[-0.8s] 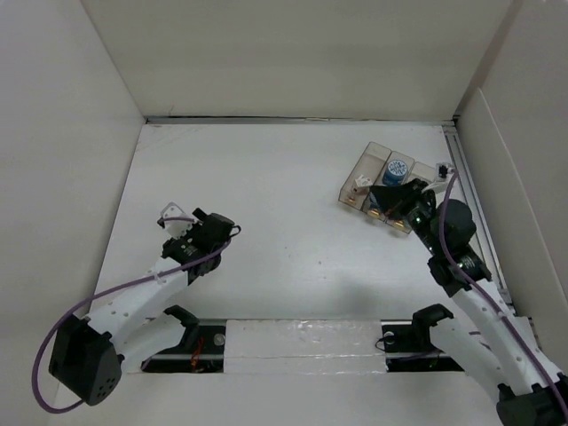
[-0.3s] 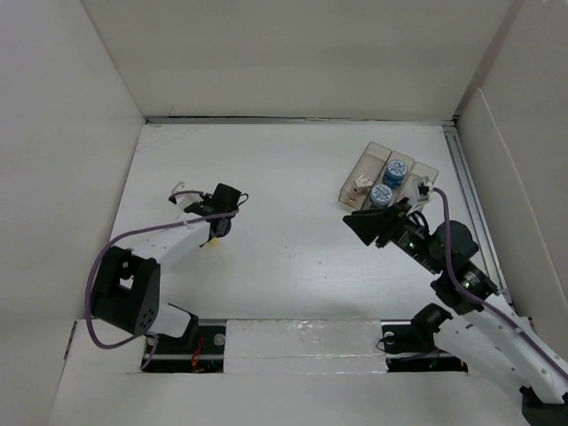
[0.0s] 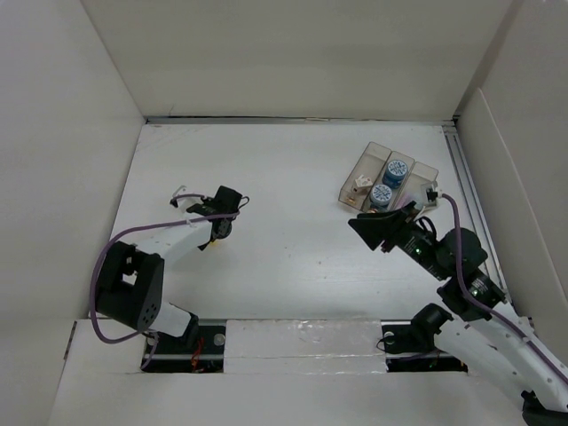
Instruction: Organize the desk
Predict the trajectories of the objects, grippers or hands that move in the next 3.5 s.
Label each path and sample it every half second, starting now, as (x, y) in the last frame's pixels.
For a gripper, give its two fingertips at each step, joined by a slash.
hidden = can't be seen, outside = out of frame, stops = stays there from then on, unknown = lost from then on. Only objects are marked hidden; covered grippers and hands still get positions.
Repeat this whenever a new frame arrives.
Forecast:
yellow highlighter: (214, 234) hidden hidden hidden hidden (405, 205) stops
robot's left gripper: (198, 238)/(211, 224) (202, 245)/(212, 235) (235, 228)/(239, 225) (374, 189)/(379, 188) (417, 190)/(421, 191) (411, 195)/(422, 198) (392, 196)/(416, 202) (291, 165)/(318, 172)
robot's right gripper: (348, 219)/(356, 215) (356, 221)/(364, 217) (360, 217)/(369, 214) (400, 189)/(407, 185) (399, 183)/(407, 181) (401, 181)/(409, 180) (405, 181)/(415, 179) (421, 184)/(438, 181)

